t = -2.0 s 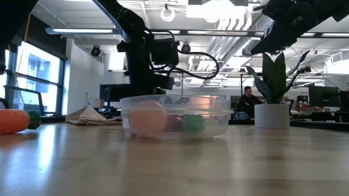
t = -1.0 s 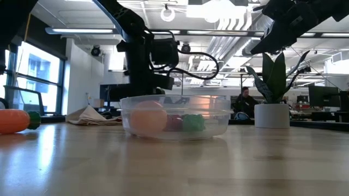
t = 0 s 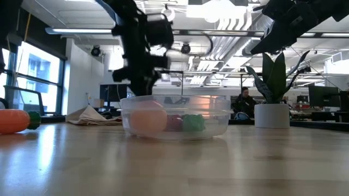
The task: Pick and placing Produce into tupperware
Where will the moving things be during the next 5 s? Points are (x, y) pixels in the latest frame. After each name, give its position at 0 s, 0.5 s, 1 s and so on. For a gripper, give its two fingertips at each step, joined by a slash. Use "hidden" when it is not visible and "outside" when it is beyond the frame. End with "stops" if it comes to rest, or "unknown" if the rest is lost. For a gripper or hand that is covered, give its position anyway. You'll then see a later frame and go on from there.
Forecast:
small yellow toy produce: hidden (165, 68) (173, 98) (170, 111) (170, 115) (171, 117) stops
robot's left gripper: (150, 101)/(149, 102) (162, 67)/(161, 68) (171, 93)/(169, 94) (170, 100)/(168, 101) (170, 102)/(168, 103) (172, 100)/(167, 103) (153, 78)/(151, 78) (134, 96)/(131, 95) (135, 106)/(132, 106) (141, 106)/(136, 107) (142, 110)/(134, 111)

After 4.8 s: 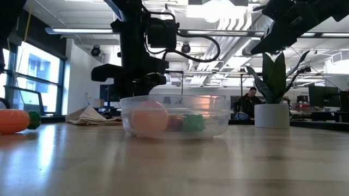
small dark red toy fruit: hidden hidden hidden hidden hidden hidden hidden (154, 68) (167, 75) (164, 97) (163, 106)
robot's left gripper: (142, 106)/(135, 107) (141, 114)/(133, 115) (141, 120)/(132, 121) (140, 120)/(131, 121) (137, 120)/(131, 121) (137, 120)/(131, 121) (135, 113)/(131, 113) (146, 77)/(142, 77) (170, 73)/(166, 75) (170, 98)/(166, 100) (170, 98)/(165, 100)

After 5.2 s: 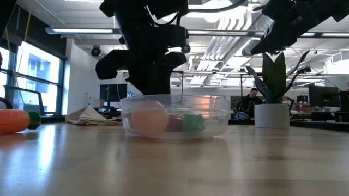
small dark red toy fruit: (163, 107) (163, 107) (167, 113) (168, 115) stops
robot's left gripper: (170, 98)/(165, 100) (170, 98)/(166, 100) (172, 97)/(164, 101) (173, 79)/(169, 81) (147, 60)/(149, 60) (132, 60)/(135, 60) (101, 41)/(104, 41) (48, 85)/(54, 84) (31, 85)/(38, 84) (25, 85)/(42, 84) (15, 98)/(41, 98)

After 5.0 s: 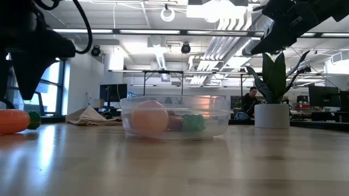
orange toy carrot: (16, 121) (16, 121) (16, 121) (16, 121) (16, 121) (16, 121) (16, 121) (17, 120) (76, 52) (141, 43) (173, 65)
robot's left gripper: (15, 98)/(41, 98) (11, 109)/(38, 112) (13, 119)/(39, 123) (13, 127)/(38, 130) (19, 128)/(38, 130) (19, 127)/(38, 130) (20, 127)/(37, 130) (21, 127)/(39, 129) (75, 60)/(87, 55) (149, 45)/(160, 40) (181, 79)/(196, 76)

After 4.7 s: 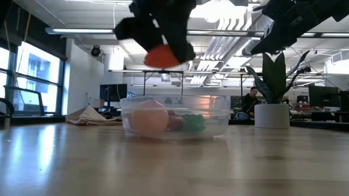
orange toy carrot: (168, 56) (176, 71) (183, 86) (191, 101) (188, 104) (184, 112) (182, 117) stops
green toy vegetable: (193, 123) (194, 123) (195, 123) (196, 123) (197, 123) (199, 124) (202, 124) stops
robot's left gripper: (169, 62)/(182, 58) (183, 85)/(198, 83) (187, 96)/(203, 94) (191, 100)/(207, 98) (189, 100)/(208, 98) (185, 90)/(205, 88) (165, 66)/(179, 67) (177, 54)/(180, 54) (179, 43)/(180, 42) (176, 29)/(176, 29) (149, 36)/(149, 36)

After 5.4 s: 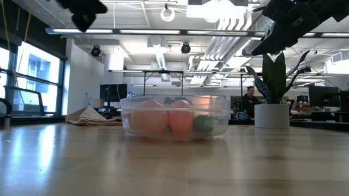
robot's left gripper: (110, 12)/(110, 12) (77, 7)/(77, 7) (77, 8)/(77, 8) (80, 23)/(80, 23) (81, 37)/(81, 37) stops
robot's right gripper: (252, 53)/(252, 53) (253, 54)/(253, 54) (253, 54)/(253, 54) (253, 54)/(253, 54) (253, 54)/(253, 54) (252, 54)/(252, 54) (235, 24)/(235, 24) outside outside (275, 17)/(275, 17) (271, 47)/(271, 47)

